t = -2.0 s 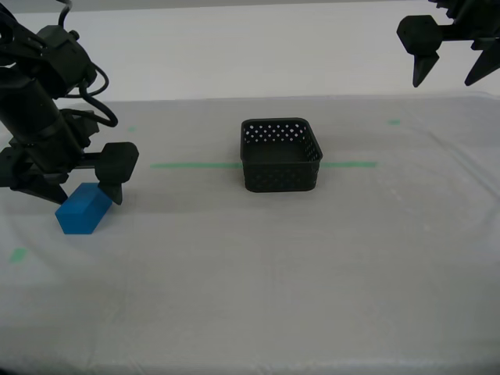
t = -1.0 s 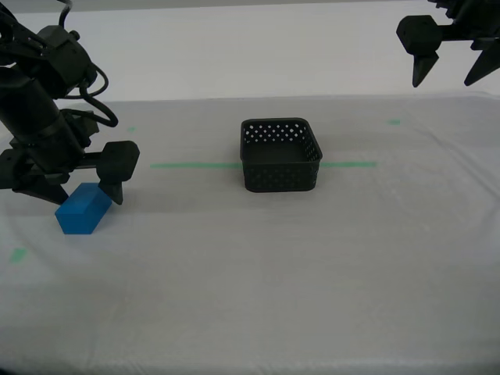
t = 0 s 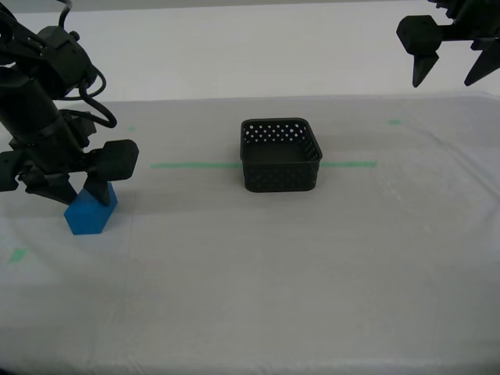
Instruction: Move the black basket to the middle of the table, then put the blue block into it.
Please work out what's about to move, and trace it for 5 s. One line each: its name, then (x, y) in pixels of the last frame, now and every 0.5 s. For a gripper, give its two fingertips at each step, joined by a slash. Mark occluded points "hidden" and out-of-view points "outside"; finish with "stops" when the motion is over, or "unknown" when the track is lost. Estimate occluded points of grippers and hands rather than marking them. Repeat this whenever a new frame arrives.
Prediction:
blue block: (91, 208) (89, 204) (84, 187) (83, 162) (99, 130) (125, 105) (155, 95) (201, 96) (251, 101) (271, 133) (275, 137)
robot's left gripper: (82, 208)/(105, 206) (83, 208)/(106, 206) (80, 202)/(103, 199) (67, 160)/(92, 157) (92, 126)/(117, 121) (120, 104)/(145, 98) (137, 97)/(162, 92) (188, 96)/(211, 93) (244, 98)/(265, 96) (263, 131)/(282, 129) (265, 136)/(284, 133)

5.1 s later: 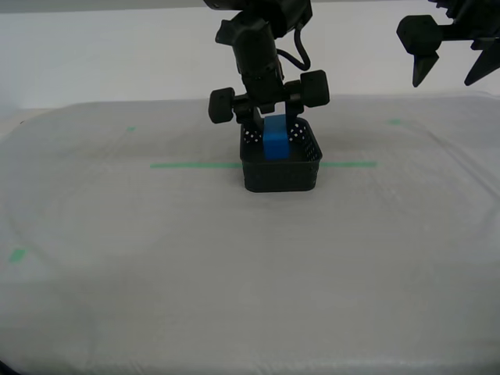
blue block: (276, 137) (290, 152) stops
robot's left gripper: (266, 135)/(285, 132) (263, 124)/(298, 119) (255, 127)/(297, 124) (241, 116)/(285, 117) (226, 85)/(272, 85) (196, 78)/(242, 77) (137, 77)/(186, 74) (90, 80)/(140, 78) (90, 84)/(138, 79) (105, 96)/(151, 92) (104, 99)/(150, 95)

